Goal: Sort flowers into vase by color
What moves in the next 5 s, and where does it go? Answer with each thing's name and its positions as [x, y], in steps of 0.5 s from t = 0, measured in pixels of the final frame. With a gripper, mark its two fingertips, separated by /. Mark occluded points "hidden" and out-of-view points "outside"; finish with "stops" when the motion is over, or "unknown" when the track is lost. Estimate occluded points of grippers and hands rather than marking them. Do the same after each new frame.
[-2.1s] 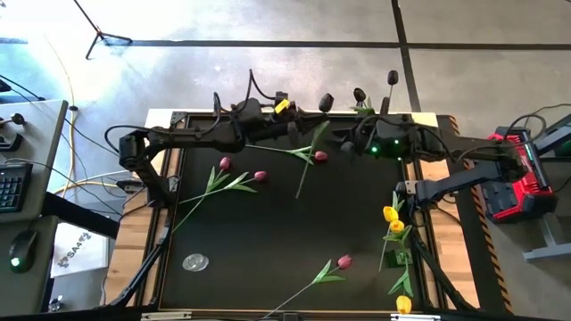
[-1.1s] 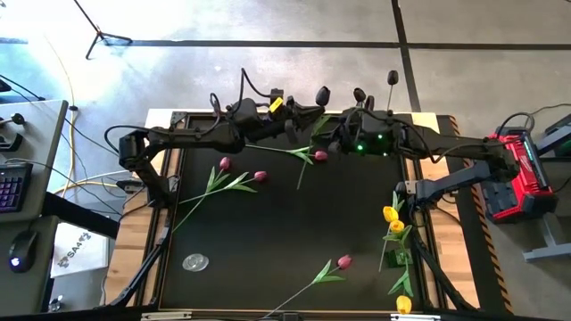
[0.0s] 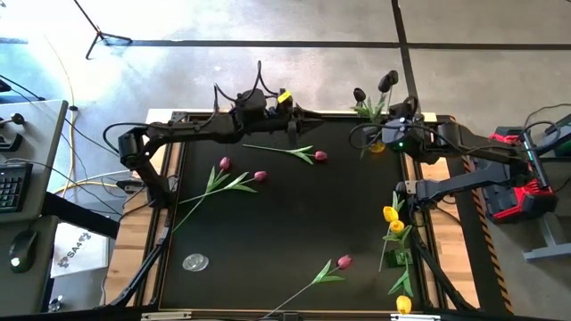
black tulip: [376, 114] [390, 106] [399, 101] [400, 105] [399, 113] [405, 107] [404, 106] [396, 111] [385, 115] [377, 116] [374, 115]
left gripper: [322, 115]/[323, 122] [316, 107]/[317, 114] [309, 102]/[311, 108] [301, 103]/[304, 109] [294, 108]/[297, 113] [292, 108]/[294, 114] [291, 109]/[292, 115] [290, 118]/[287, 122] [284, 128]/[278, 131] [270, 140]/[264, 144] [251, 163]/[244, 168]
right gripper: [369, 129]/[369, 133] [381, 123]/[381, 127] [389, 117]/[390, 120] [389, 117]/[390, 121] [386, 126]/[387, 129] [391, 121]/[392, 125] [391, 121]/[392, 125] [385, 123]/[386, 127] [379, 124]/[380, 130] [374, 128]/[374, 137] [366, 141]/[362, 150]

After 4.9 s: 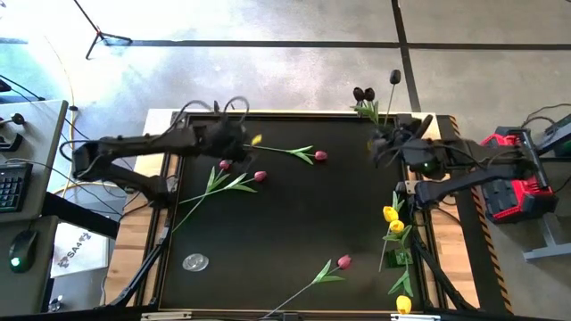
pink tulip: [293, 152] [293, 152] [293, 152] [293, 152] [293, 152] [292, 152] [289, 148] [295, 135] [314, 112] [325, 119] [332, 131]
left gripper: [253, 156]/[247, 161] [241, 192]/[233, 196] [247, 188]/[239, 193] [262, 169]/[255, 176] [277, 149]/[272, 158] [281, 146]/[278, 155] [280, 148]/[278, 152] [285, 138]/[283, 142] [301, 123]/[300, 126] [312, 133]/[311, 137] [318, 147]/[317, 149]
right gripper: [369, 136]/[367, 146] [351, 158]/[344, 166] [339, 166]/[332, 174] [335, 172]/[329, 180] [331, 177]/[325, 186] [328, 178]/[323, 187] [328, 177]/[322, 186] [332, 162]/[328, 170] [331, 147]/[329, 153] [329, 136]/[325, 142] [320, 143]/[317, 148]

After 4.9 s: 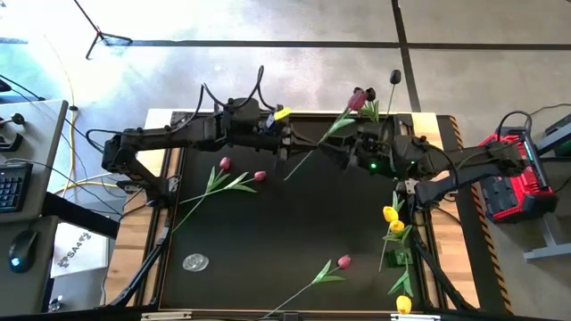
pink tulip: [331, 129] [334, 138] [329, 153] [326, 163] [326, 166] [326, 166] [318, 151] [292, 145] [264, 158] [242, 180] [222, 207]
left gripper: [318, 145]/[317, 148] [319, 152]/[319, 155] [319, 148]/[318, 157] [325, 145]/[324, 157] [331, 149]/[328, 160] [333, 154]/[331, 161] [325, 138]/[323, 142] [295, 132]/[294, 136] [264, 147]/[263, 150] [243, 172]/[241, 175] [223, 201]/[222, 205]
right gripper: [320, 143]/[318, 148] [318, 144]/[317, 148] [316, 161]/[315, 165] [315, 172]/[314, 175] [314, 175]/[314, 177] [315, 174]/[314, 178] [319, 165]/[318, 172] [323, 157]/[322, 166] [324, 151]/[323, 160] [325, 145]/[323, 152] [326, 140]/[322, 146]

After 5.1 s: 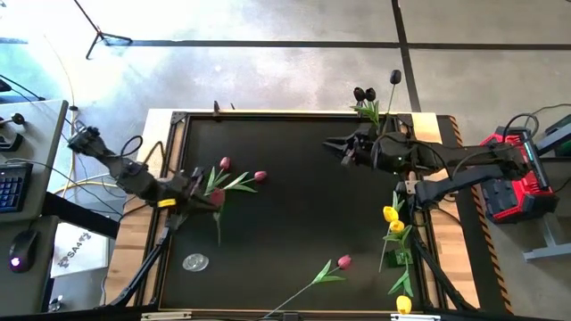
pink tulip: [218, 212] [204, 218] [191, 223] [178, 228] [186, 229] [192, 228] [193, 230] [198, 234] [204, 239] [208, 243] [209, 243]
left gripper: [219, 207]/[218, 210] [205, 212]/[203, 215] [191, 217]/[189, 220] [177, 222]/[174, 225] [186, 222]/[184, 225] [193, 217]/[190, 220] [194, 216]/[187, 222] [192, 205]/[184, 214] [189, 188]/[181, 199] [185, 164]/[180, 176] [195, 157]/[193, 167]
right gripper: [326, 139]/[322, 144] [327, 136]/[324, 141] [328, 133]/[326, 137] [329, 130]/[327, 134] [328, 129]/[327, 132] [330, 131]/[329, 136] [331, 138]/[329, 144] [331, 145]/[329, 152] [330, 152]/[329, 159] [330, 160]/[329, 167] [322, 160]/[321, 168]

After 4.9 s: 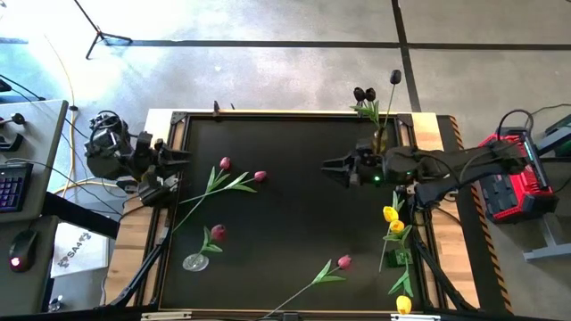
pink tulip: [206, 191] [206, 191] [206, 191] [206, 191] [207, 190] [211, 185] [222, 167] [223, 145] [213, 138] [207, 158] [206, 183]
left gripper: [193, 153]/[191, 163] [203, 173]/[202, 184] [213, 162]/[211, 172] [228, 170]/[220, 175] [231, 174]/[221, 177] [229, 172]/[224, 174] [235, 154]/[233, 156] [233, 130]/[231, 133] [217, 124]/[216, 128] [209, 149]/[208, 152] [210, 178]/[209, 181]

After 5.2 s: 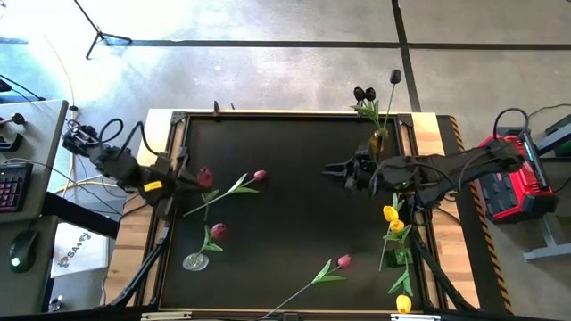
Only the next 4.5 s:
pink tulip: [207, 192] [206, 210] [206, 226] [194, 232] [193, 230] [195, 229] [200, 234] [212, 234] [232, 230] [252, 227]
left gripper: [211, 187]/[210, 191] [208, 204]/[207, 208] [209, 220]/[206, 223] [196, 226]/[193, 229] [195, 225]/[192, 228] [198, 223]/[195, 226] [206, 223]/[202, 228] [216, 212]/[209, 221] [216, 198]/[208, 206] [216, 184]/[208, 191]
right gripper: [324, 166]/[321, 173] [316, 173]/[313, 181] [316, 173]/[314, 180] [315, 172]/[313, 179] [315, 171]/[312, 178] [316, 170]/[312, 177] [316, 171]/[312, 178] [316, 173]/[312, 180] [315, 166]/[311, 172] [315, 159]/[311, 165]

